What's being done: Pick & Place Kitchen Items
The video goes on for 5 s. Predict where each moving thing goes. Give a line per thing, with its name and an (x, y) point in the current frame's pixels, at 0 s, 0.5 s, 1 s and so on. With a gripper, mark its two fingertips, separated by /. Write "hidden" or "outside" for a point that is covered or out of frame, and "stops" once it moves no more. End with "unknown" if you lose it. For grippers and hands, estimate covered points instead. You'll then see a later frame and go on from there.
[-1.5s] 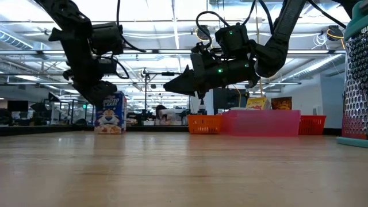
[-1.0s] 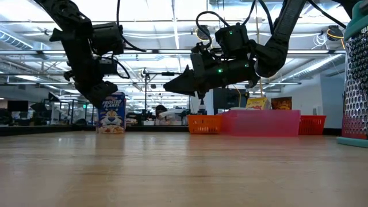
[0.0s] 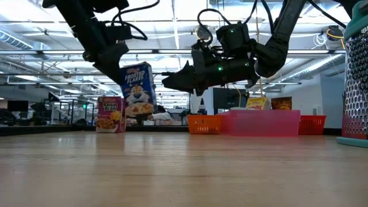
blue Frosted Flakes box: (139, 90) (145, 83) (151, 75) (151, 76) (151, 77) (175, 74) (213, 79) (257, 90) (273, 101) (273, 102) (274, 106)
robot's left gripper: (124, 84)/(124, 84) (131, 78)/(131, 78) (135, 73)/(135, 73) (134, 74)/(134, 74) (131, 74)/(132, 74) (117, 78)/(118, 79) (119, 77)/(120, 78) (122, 76)/(123, 76) stops
robot's right gripper: (164, 83)/(166, 85) (160, 74)/(164, 79) (149, 69)/(155, 74) (151, 69)/(154, 72) (151, 70)/(154, 72) (164, 66)/(167, 68) (218, 66)/(221, 67) (255, 82)/(260, 82) (265, 89)/(271, 89) (268, 92)/(274, 93) (269, 99)/(275, 99)

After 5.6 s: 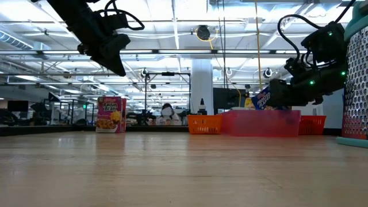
robot's left gripper: (124, 75)/(126, 75) (124, 75)/(126, 75) (124, 75)/(125, 75) (108, 82)/(110, 83) (96, 89)/(102, 91) (89, 92)/(104, 96) (88, 105)/(102, 110) (92, 109)/(103, 114) (97, 113)/(98, 113) (98, 116)/(98, 116) (91, 115)/(93, 117)
robot's right gripper: (270, 106)/(276, 106) (269, 108)/(277, 108) (267, 108)/(278, 107) (262, 94)/(272, 94) (260, 88)/(269, 89) (259, 85)/(268, 86) stops

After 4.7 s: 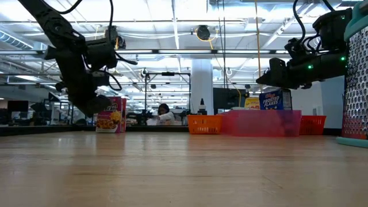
purple Raisin Bran box: (110, 114) (110, 114) (110, 114) (111, 114) (115, 115) (119, 115) stops
robot's left gripper: (92, 116)/(92, 116) (88, 115)/(93, 119) (91, 108)/(100, 118) (100, 111)/(106, 120) (105, 115)/(108, 119) (109, 119)/(109, 119) (107, 122)/(107, 123) (119, 87)/(120, 89) (115, 94)/(116, 103) (117, 94)/(118, 102) (114, 105)/(114, 111)

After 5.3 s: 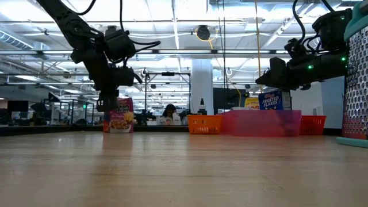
purple Raisin Bran box: (121, 115) (129, 104) (150, 79) (168, 69) (182, 73) (184, 76) (187, 75) (192, 75) (197, 77) (220, 80) (238, 91)
robot's left gripper: (115, 105)/(115, 105) (121, 92)/(121, 92) (142, 65)/(142, 65) (157, 53)/(157, 53) (173, 57)/(173, 57) (176, 57)/(176, 57) (178, 57)/(178, 57) (179, 55)/(179, 55) (168, 54)/(168, 56) (152, 63)/(153, 65) (150, 66)/(151, 68)
robot's right gripper: (259, 86)/(267, 87) (255, 80)/(262, 83) (232, 63)/(237, 68) (214, 51)/(216, 58) (195, 55)/(198, 62) (192, 52)/(196, 58) (193, 58)/(196, 64) (193, 58)/(194, 59) (197, 60)/(197, 60) (220, 64)/(220, 64) (241, 73)/(241, 73)

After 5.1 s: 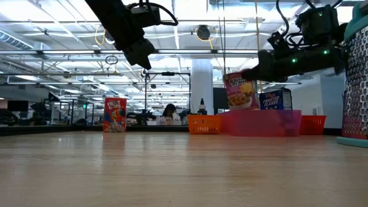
purple Raisin Bran box: (241, 94) (241, 101) (239, 107) (239, 108) (240, 108) (242, 109) (248, 112) (253, 114) stops
robot's left gripper: (150, 66)/(151, 68) (150, 67)/(151, 68) (150, 67)/(151, 68) (150, 67)/(151, 68) (150, 67)/(151, 68) (149, 67)/(150, 68) (149, 67)/(150, 68) (138, 69)/(139, 71) (117, 79)/(120, 83) (121, 88)/(126, 93) (117, 95)/(123, 99)
robot's right gripper: (242, 75)/(242, 75) (242, 84)/(242, 84) (238, 89)/(238, 89) (236, 93)/(238, 93) (233, 89)/(238, 90) (235, 90)/(239, 90) (234, 85)/(239, 86) (235, 70)/(240, 72) (235, 67)/(239, 69) stops

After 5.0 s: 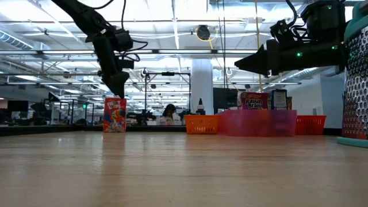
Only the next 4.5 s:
red Froot Loops box: (114, 115) (115, 115) (115, 115) (123, 102) (150, 80) (176, 56) (196, 59) (200, 66) (201, 68) (204, 65)
robot's left gripper: (117, 95)/(123, 99) (114, 110)/(117, 112) (114, 111)/(116, 112) (120, 101)/(121, 101) (147, 78)/(147, 78) (171, 54)/(171, 54) (192, 56)/(192, 56) (198, 65)/(199, 65) (197, 65)/(198, 65) (200, 63)/(200, 63)
robot's right gripper: (235, 64)/(239, 67) (235, 64)/(239, 67) (235, 64)/(239, 67) (235, 64)/(239, 68) (231, 58)/(233, 63) (225, 55)/(226, 61) (222, 55)/(222, 61) (214, 62)/(213, 68) (215, 56)/(213, 65) (213, 49)/(210, 59)

